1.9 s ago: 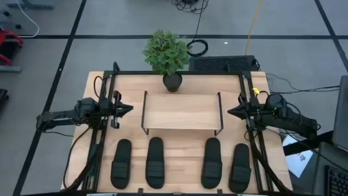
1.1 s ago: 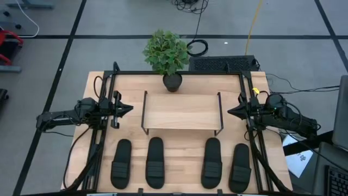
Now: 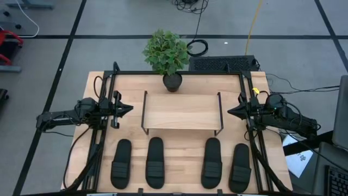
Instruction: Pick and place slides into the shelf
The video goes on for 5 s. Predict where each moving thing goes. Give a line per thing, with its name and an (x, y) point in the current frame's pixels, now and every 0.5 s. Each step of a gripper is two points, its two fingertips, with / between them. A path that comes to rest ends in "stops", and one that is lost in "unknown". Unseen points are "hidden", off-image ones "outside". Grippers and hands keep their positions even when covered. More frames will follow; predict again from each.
robot's right gripper: (228, 112)/(228, 112) (228, 112)/(228, 112) (228, 112)/(228, 112) (228, 111)/(228, 111) (229, 109)/(229, 109) (230, 108)/(229, 105) (236, 106)/(234, 95) (249, 116)/(242, 106) (245, 127)/(242, 121) (238, 133)/(239, 129) (238, 137)/(239, 134)

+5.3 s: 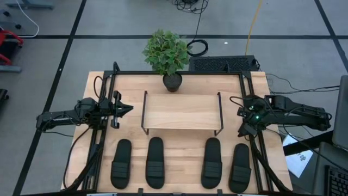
robot's right gripper: (238, 137)/(238, 133) (234, 126)/(231, 118) (247, 111)/(244, 99) (241, 128)/(232, 119) (232, 146)/(222, 137) (228, 177)/(218, 167) (239, 178)/(233, 166) (242, 174)/(237, 162) (235, 168)/(232, 157) (230, 165)/(228, 154) (226, 166)/(223, 156)

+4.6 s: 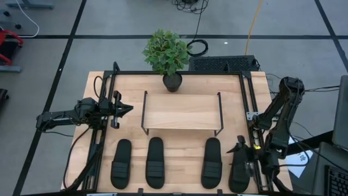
black slide sandal: (212, 163) (212, 163) (212, 163) (212, 163) (212, 163) (211, 164) (208, 165) (206, 166) (203, 160) (199, 154) (196, 150)
robot's right gripper: (229, 165)/(227, 154) (224, 166)/(222, 156) (224, 168)/(221, 157) (221, 167)/(218, 158) (218, 171)/(215, 161) (213, 170)/(213, 169) (213, 176)/(213, 176) (208, 173)/(208, 173) (203, 164)/(203, 164) (199, 160)/(199, 159) (197, 155)/(196, 154)

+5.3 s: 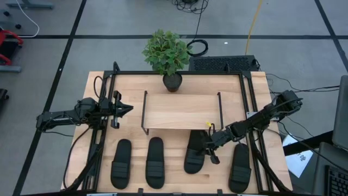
robot's right gripper: (197, 155)/(196, 154) (197, 156)/(194, 149) (202, 162)/(199, 155) (205, 175)/(204, 175) (197, 174)/(197, 174) (194, 170)/(194, 170) (191, 161)/(191, 161) (190, 159)/(190, 159) (195, 163)/(195, 163) (212, 152)/(212, 152) (223, 142)/(223, 142)

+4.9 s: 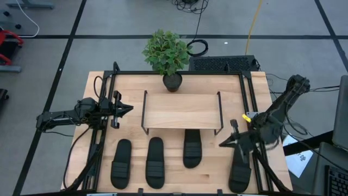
robot's left gripper: (133, 107)/(133, 108) (133, 107)/(133, 108) (133, 107)/(133, 108) (133, 107)/(133, 108) (130, 105)/(130, 106) (129, 105)/(129, 106) (148, 123)/(148, 124) (167, 128)/(167, 129) (179, 144)/(179, 145) (188, 145)/(188, 149) (190, 148)/(189, 160)
robot's right gripper: (220, 146)/(220, 146) (238, 141)/(238, 141) (233, 144)/(233, 144) (232, 145)/(232, 145) stops

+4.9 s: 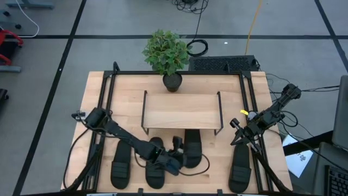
black slide sandal: (192, 145) (192, 145) (192, 145) (193, 142) (194, 139) (197, 135) stops
robot's left gripper: (190, 147)/(189, 159) (192, 149)/(191, 162) (194, 147)/(192, 159) (193, 142)/(193, 152) (194, 145)/(194, 146) (198, 142)/(198, 143) (200, 139)/(200, 140) (200, 143)/(200, 148) (196, 145)/(196, 152) (170, 132)/(173, 140) (156, 120)/(160, 127)
robot's right gripper: (231, 145)/(231, 145) (230, 145)/(230, 145) (230, 144)/(230, 144) (230, 144)/(230, 144) (230, 144)/(230, 144) (230, 144)/(230, 144) (230, 144)/(230, 144) (230, 144)/(230, 144) (229, 145)/(229, 145) (225, 134)/(224, 130) (228, 113)/(228, 113)

